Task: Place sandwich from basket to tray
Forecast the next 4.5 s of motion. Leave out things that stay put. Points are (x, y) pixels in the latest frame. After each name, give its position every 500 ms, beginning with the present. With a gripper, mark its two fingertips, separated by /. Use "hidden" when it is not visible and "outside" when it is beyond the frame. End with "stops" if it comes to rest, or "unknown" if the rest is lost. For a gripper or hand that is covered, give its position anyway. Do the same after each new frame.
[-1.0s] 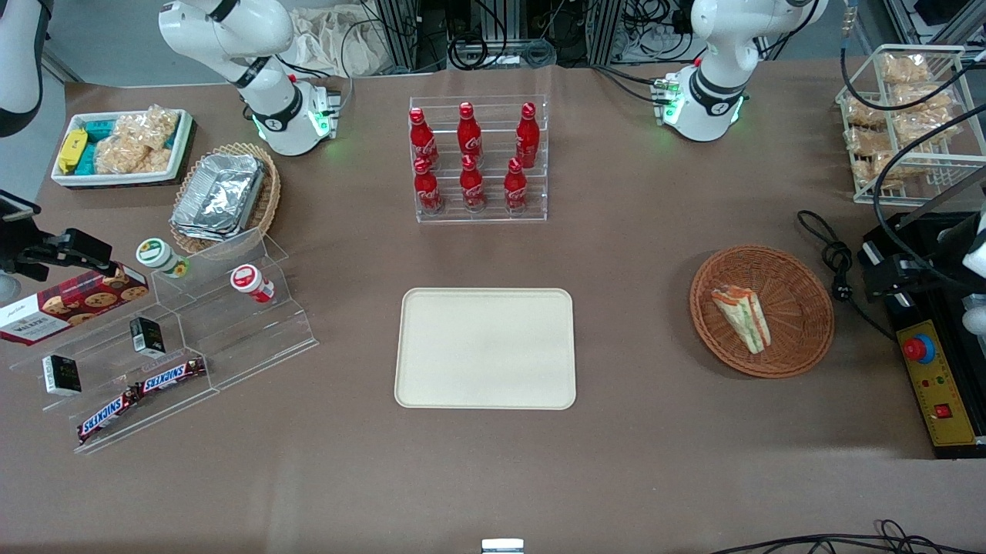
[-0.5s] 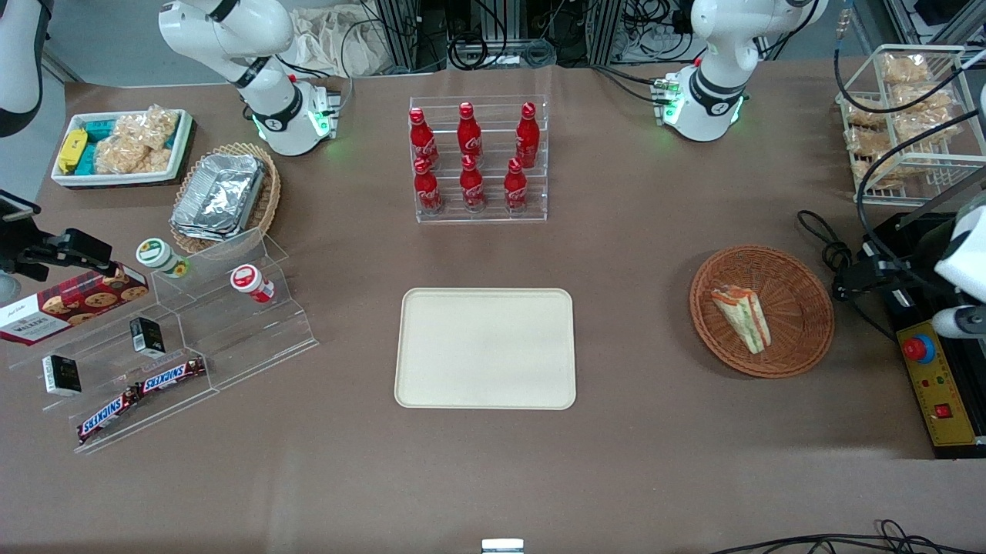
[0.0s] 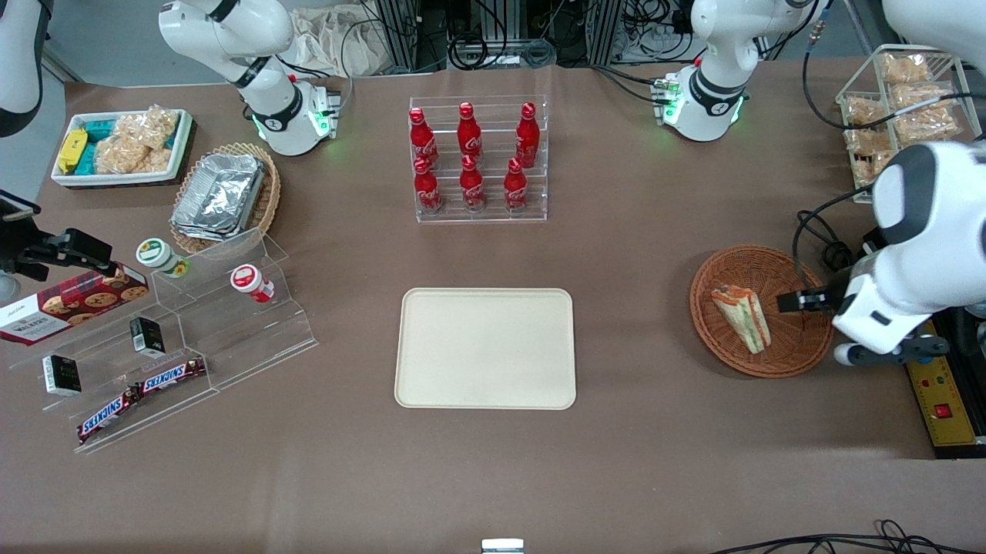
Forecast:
wrapped triangular sandwich: (743, 319) (743, 319) (743, 319) (764, 311) (804, 297) (795, 297) hidden (545, 362) stops
gripper: (785, 316)/(838, 309) (741, 335)/(779, 316) (726, 332)/(761, 315) (743, 324)/(757, 316) (796, 305)/(810, 298) (745, 304)/(757, 302) (563, 328)/(573, 329) (539, 358)/(547, 359) (535, 360)/(566, 360) (623, 351)/(677, 342)

